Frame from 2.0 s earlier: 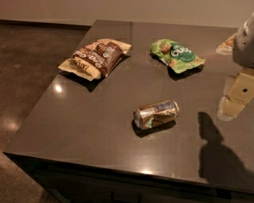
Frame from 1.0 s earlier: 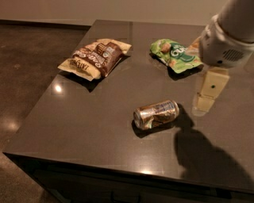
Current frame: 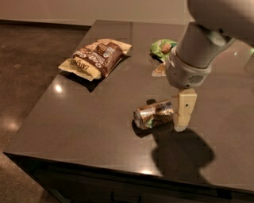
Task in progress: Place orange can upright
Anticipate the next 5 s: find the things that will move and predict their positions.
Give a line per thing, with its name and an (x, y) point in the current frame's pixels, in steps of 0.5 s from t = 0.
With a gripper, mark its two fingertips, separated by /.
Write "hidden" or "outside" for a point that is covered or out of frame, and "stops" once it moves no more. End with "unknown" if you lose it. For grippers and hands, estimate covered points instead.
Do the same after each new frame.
orange can: (156, 115) (156, 115) (156, 115) (156, 114) (154, 113) (154, 99) (154, 82) (154, 77) (155, 72) (157, 68) (158, 67)
robot gripper: (179, 129)/(153, 74) (179, 132)/(149, 81) (181, 134)/(147, 85) (171, 126)/(150, 95) (167, 121)/(154, 99) (167, 106)/(152, 86) (166, 89)/(151, 68) (167, 82)/(150, 62) (168, 76)/(150, 57) (169, 71)/(150, 53) (169, 66)/(151, 51)

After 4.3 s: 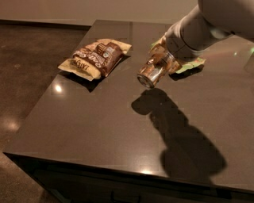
orange can: (156, 69) (158, 67) (159, 66) (161, 64) (163, 65) (163, 64) (163, 63) (160, 71) (158, 79) (155, 86) (152, 93)
robot gripper: (169, 72)/(150, 54) (169, 67)/(151, 52) (169, 63)/(151, 50) (169, 57)/(152, 48) (169, 51)/(153, 49) (167, 47)/(151, 50) (166, 46)/(151, 50) (164, 55)/(149, 60) (162, 62)/(147, 70) (160, 69)/(144, 79) (158, 77)/(142, 88)

